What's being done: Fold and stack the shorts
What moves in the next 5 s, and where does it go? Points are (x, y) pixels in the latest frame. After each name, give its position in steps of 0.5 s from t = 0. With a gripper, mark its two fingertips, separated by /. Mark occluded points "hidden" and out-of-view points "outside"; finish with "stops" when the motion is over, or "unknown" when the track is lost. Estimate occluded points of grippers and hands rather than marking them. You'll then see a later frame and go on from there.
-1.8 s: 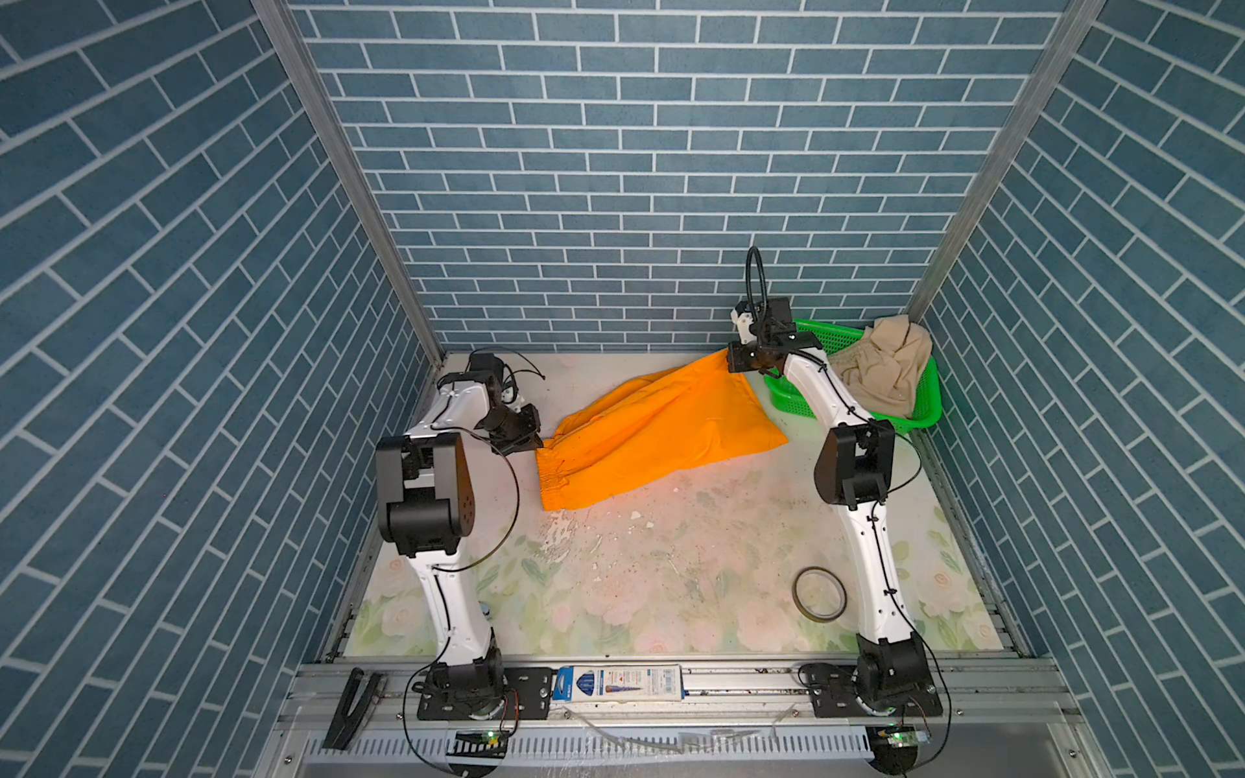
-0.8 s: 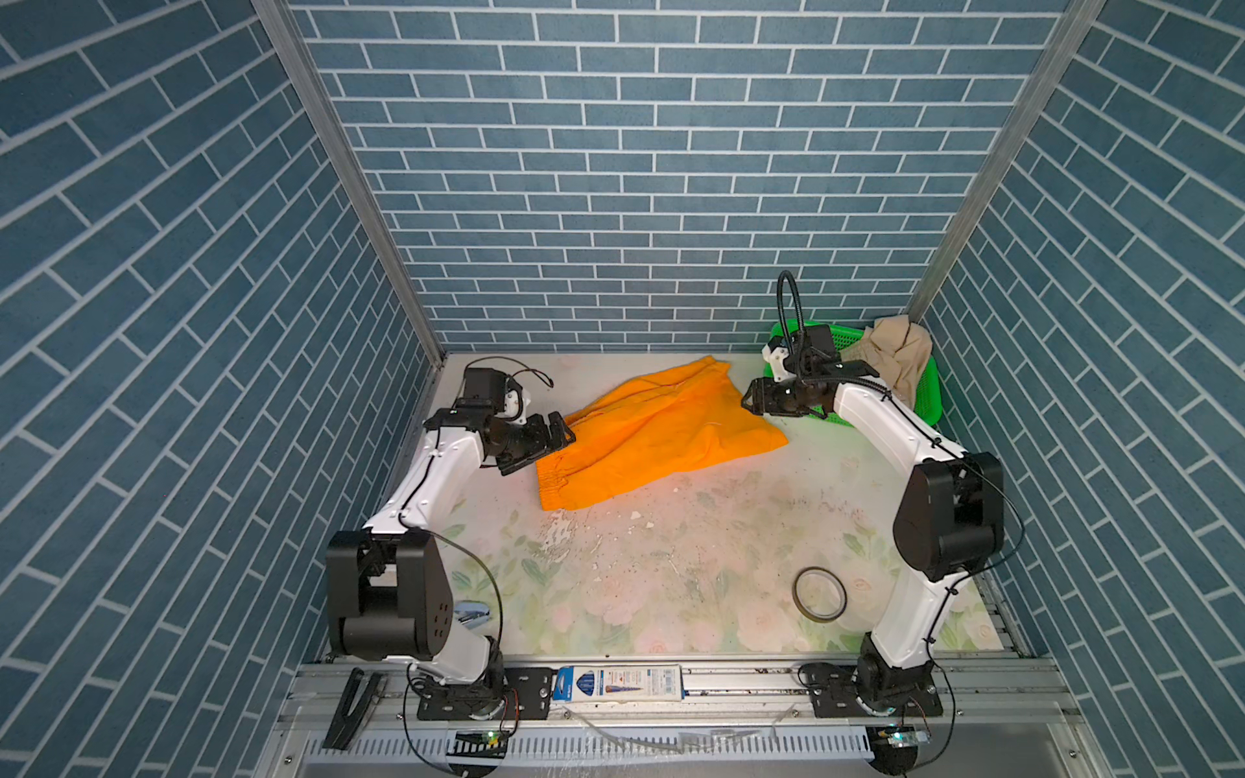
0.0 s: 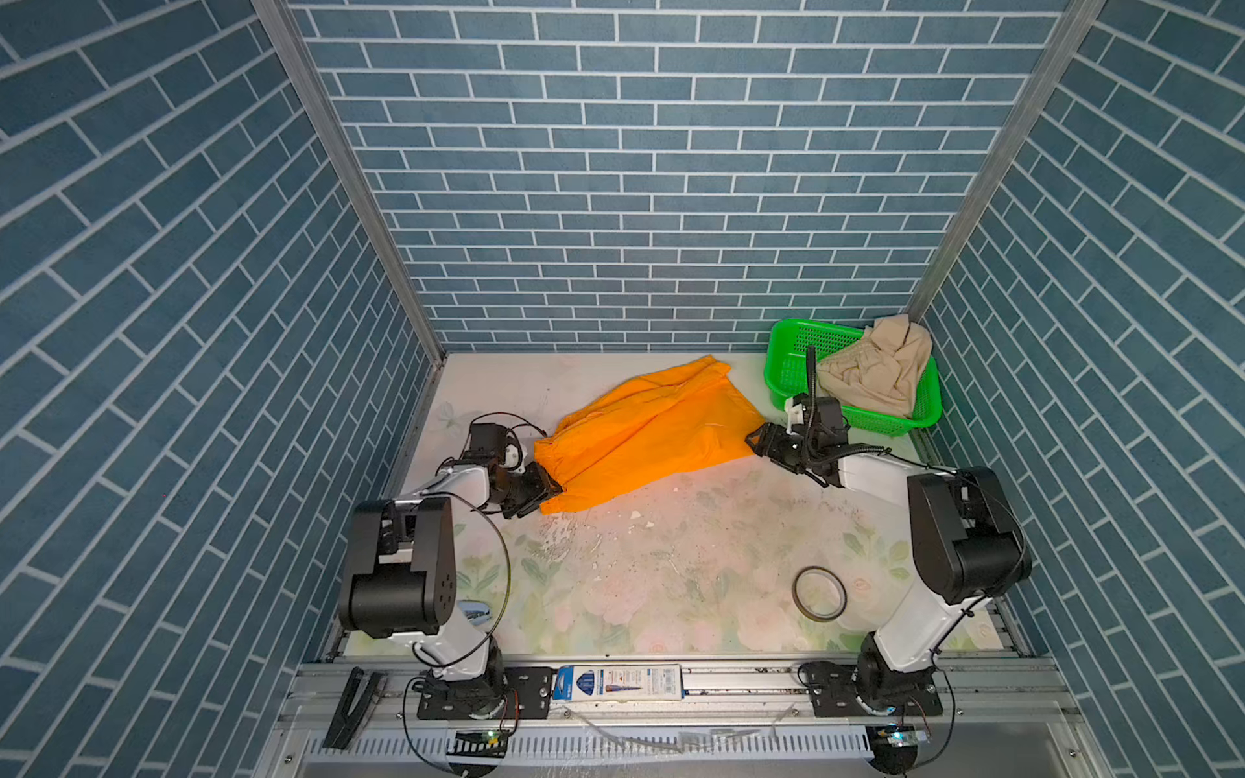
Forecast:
orange shorts: (657, 432) (639, 447) (632, 453) stops
robot's left gripper: (548, 497)/(562, 487) (533, 518)/(536, 516) (515, 487)/(530, 478) (549, 498)/(557, 493) (554, 488)/(561, 484) (564, 473)/(573, 468) (594, 477)/(605, 474) (603, 453)/(613, 452) (575, 444)/(585, 443) (620, 451)/(635, 454) (603, 461)/(615, 463)
robot's right gripper: (748, 438)/(769, 450) (757, 459)/(781, 469) (728, 427)/(743, 429) (689, 424)/(692, 424) (670, 381)/(676, 382) (660, 374)/(667, 375) (672, 379)/(688, 381) (701, 454)/(718, 456) (712, 453)/(727, 455) stops

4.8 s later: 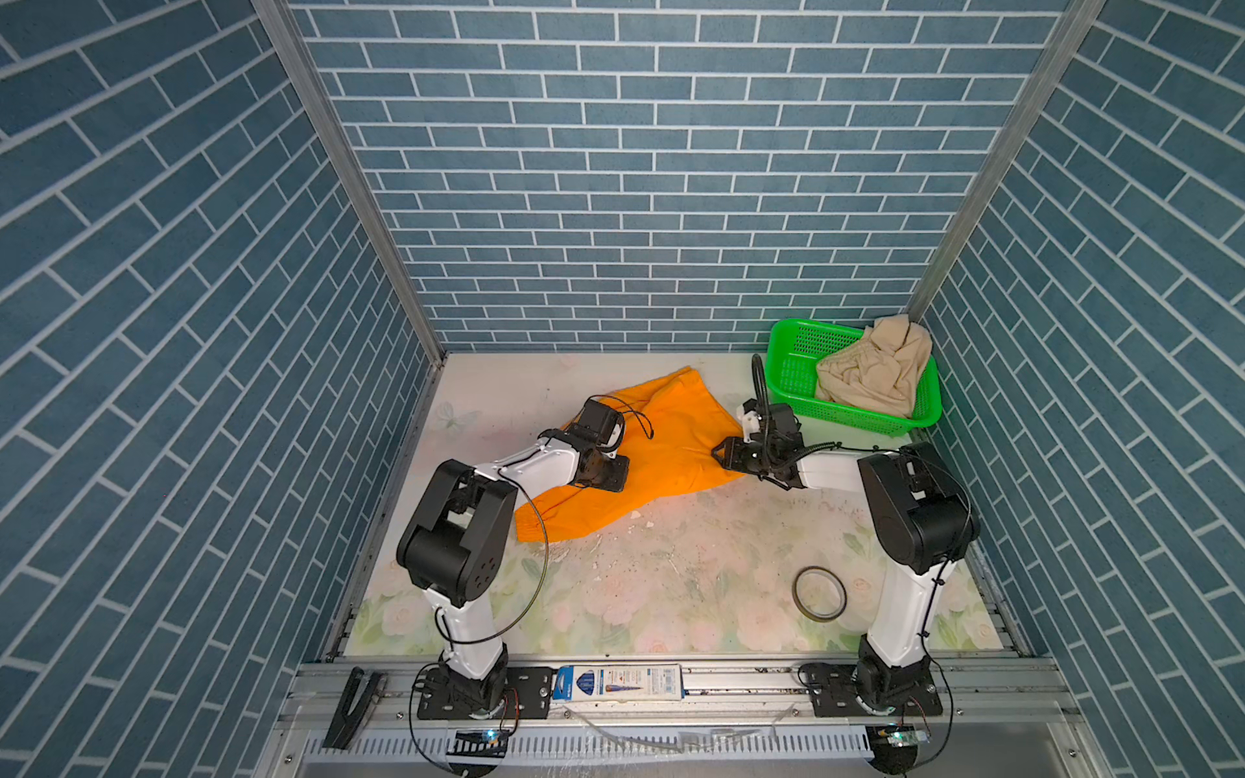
orange shorts: (630, 455) (630, 455) (630, 455) (630, 455) (629, 454) (637, 456) (650, 459) stops
robot's left gripper: (612, 474)/(625, 477) (587, 445)/(598, 445) (574, 430)/(587, 430) (546, 429)/(588, 423) (529, 465)/(566, 450) (537, 462)/(570, 445) (559, 489)/(595, 473) (478, 456)/(534, 450) (447, 507)/(501, 489) (448, 503)/(491, 476) (459, 504)/(496, 476)
robot's right gripper: (712, 453)/(726, 456) (713, 456)/(727, 459) (716, 460)/(730, 463) (727, 452)/(747, 454) (733, 463)/(752, 466) (741, 464)/(760, 468) (762, 461)/(783, 465) (697, 459)/(718, 445) (594, 542)/(606, 509) (573, 567)/(576, 531) (567, 564)/(567, 529)

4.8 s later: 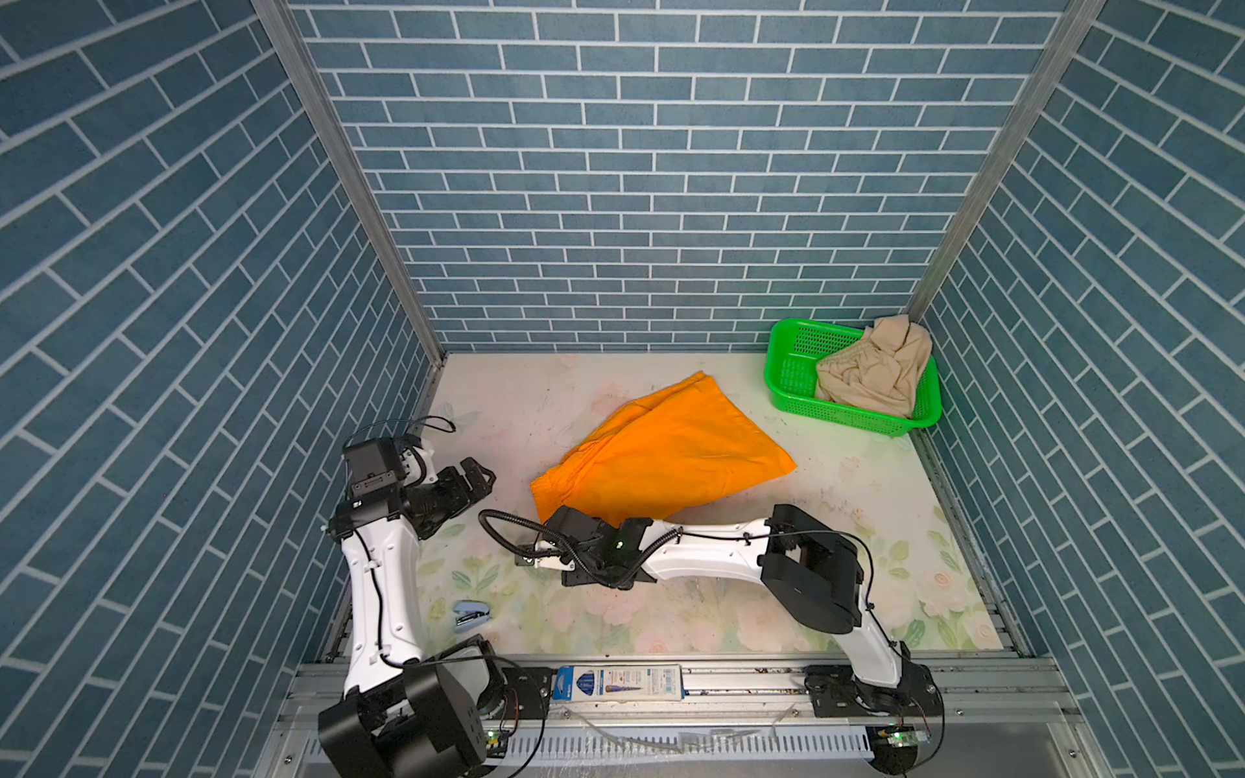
orange shorts: (657, 463) (660, 461) (663, 459) (664, 459) (665, 459) (661, 462) (644, 477) (622, 501) (612, 515) (606, 518) (603, 519)
robot's left gripper: (456, 504)/(495, 476) (460, 505)/(497, 476) (476, 518)/(507, 485) (516, 532)/(537, 496) (541, 522)/(561, 489) (571, 511)/(576, 505) (558, 513)/(560, 511) (533, 508)/(536, 508) (518, 502)/(521, 502) (513, 511)/(516, 510) (514, 513)/(517, 512)
robot's right gripper: (567, 565)/(567, 530) (568, 549)/(569, 531) (571, 542)/(572, 540) (565, 537)/(566, 535) (566, 537)/(566, 535) (565, 543)/(567, 537) (622, 481)/(634, 467) (609, 569)/(610, 569) (588, 533)/(589, 532) (569, 492)/(570, 491) (554, 487)/(555, 487)

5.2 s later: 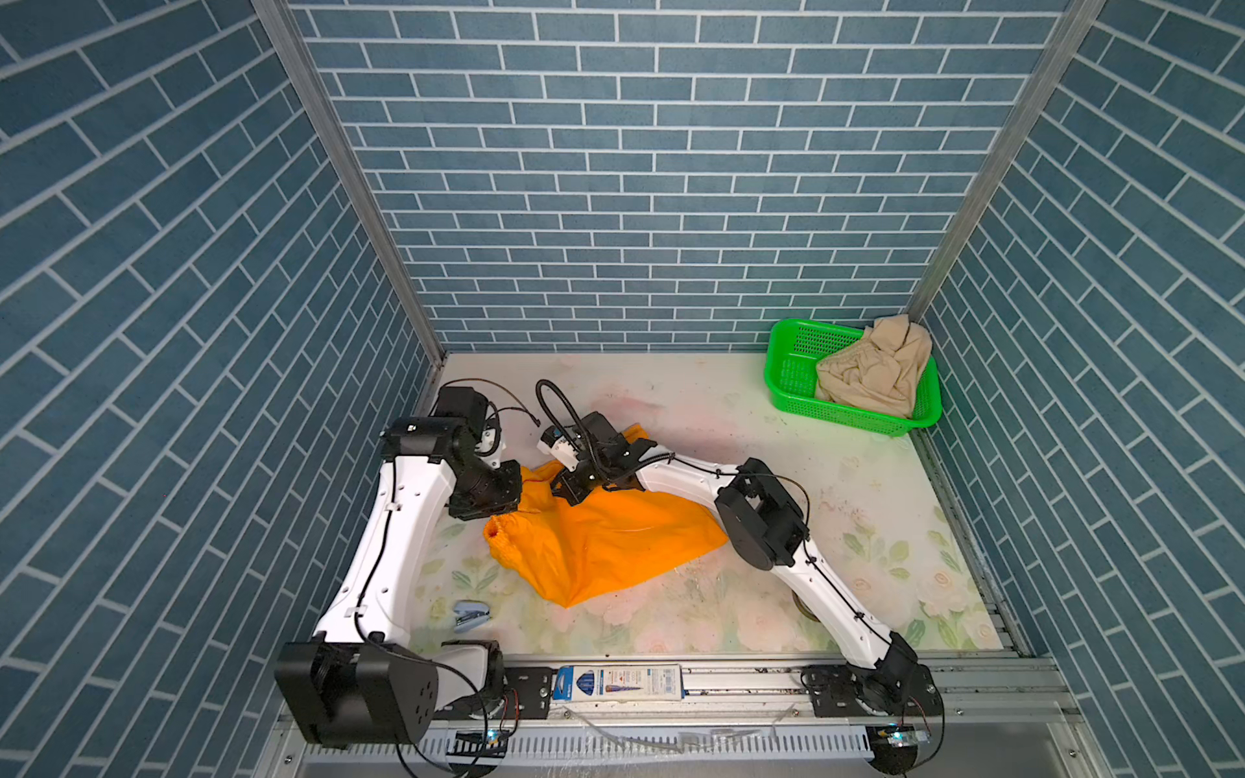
orange shorts: (601, 519) (600, 516) (589, 512) (586, 510) (587, 511) (588, 515) (599, 514) (618, 519) (638, 523) (647, 520) (648, 517)
robot's left gripper: (516, 509)/(519, 508) (514, 500)/(517, 499) (506, 493)/(510, 493) (505, 490)/(508, 490) (504, 496)/(507, 495) (502, 490)/(505, 489) (533, 476)/(536, 475) (609, 472)/(612, 472) (672, 497)/(682, 500) (633, 439)/(685, 446) (571, 539)/(614, 537)
robot's right gripper: (546, 493)/(547, 492) (591, 506)/(592, 506) (581, 595)/(581, 594) (567, 592)/(567, 591) (565, 577)/(565, 577) (567, 567)/(568, 566) (677, 570)/(677, 570) (682, 578)/(682, 577) (689, 575)/(692, 572) (721, 557)/(738, 552) (699, 528)/(724, 528)

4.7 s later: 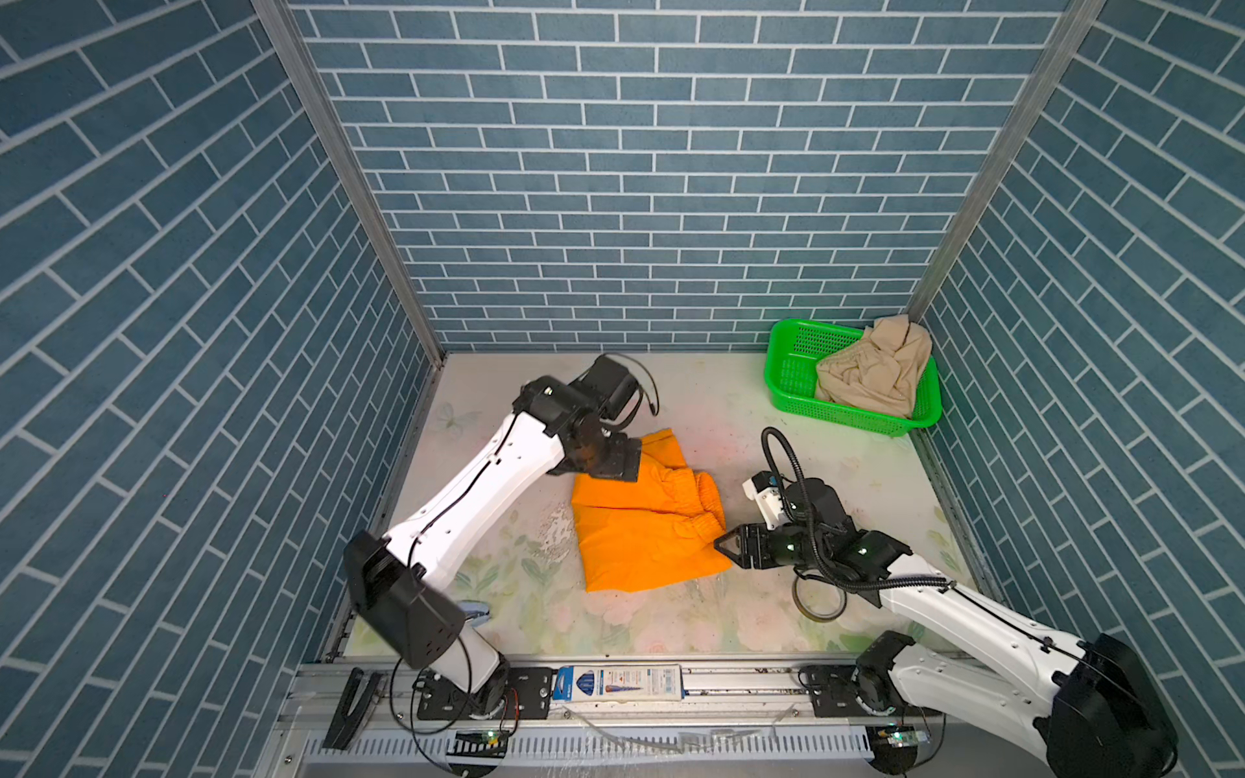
robot's left gripper: (579, 471)/(632, 474) (568, 550)/(611, 545) (573, 569)/(606, 564) (586, 575)/(595, 573) (569, 579)/(569, 579) (568, 575)/(575, 574) (566, 583)/(588, 578) (571, 590)/(580, 587) (568, 592)/(580, 589) (579, 580)/(598, 579) (579, 570)/(590, 571)
robot's right gripper: (715, 544)/(736, 543) (695, 531)/(721, 532) (701, 528)/(729, 529) (692, 525)/(710, 526) (690, 519)/(691, 519) (693, 503)/(710, 502) (685, 501)/(706, 489) (678, 500)/(701, 488) (673, 494)/(682, 492) (674, 490)/(675, 489) (671, 488)/(672, 488)

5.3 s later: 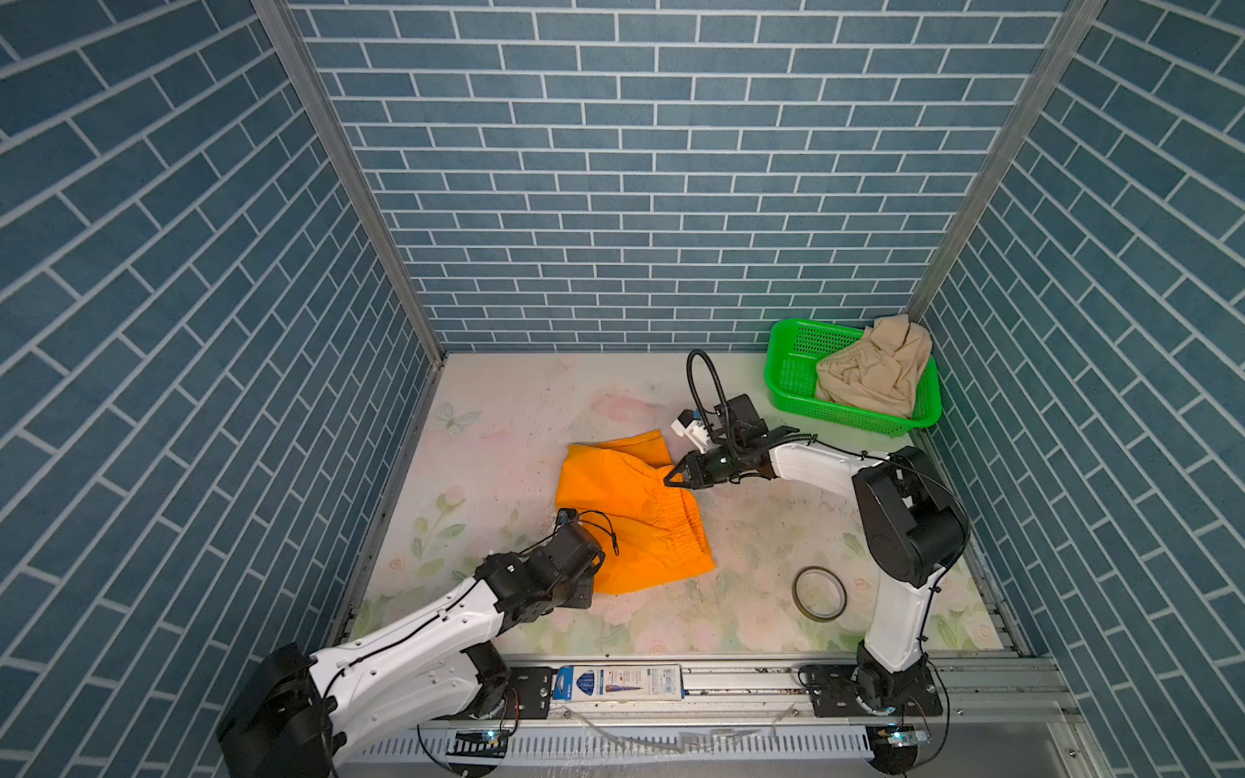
robot's left gripper: (583, 581)/(583, 581) (554, 591)/(556, 591) (548, 577)/(584, 574) (546, 588)/(583, 584) (545, 601)/(578, 596) (547, 601)/(578, 596) (550, 608)/(562, 605) (543, 611)/(557, 608) (539, 587)/(578, 579) (550, 563)/(599, 557) (593, 537)/(644, 534)
robot's right gripper: (666, 482)/(668, 481) (658, 461)/(659, 461) (664, 465)/(679, 466) (683, 543)/(702, 543) (670, 543)/(688, 543) (664, 545)/(671, 545) (665, 536)/(665, 536) (688, 548)/(689, 548) (685, 519)/(703, 512) (670, 536)/(687, 525) (703, 495)/(721, 490)

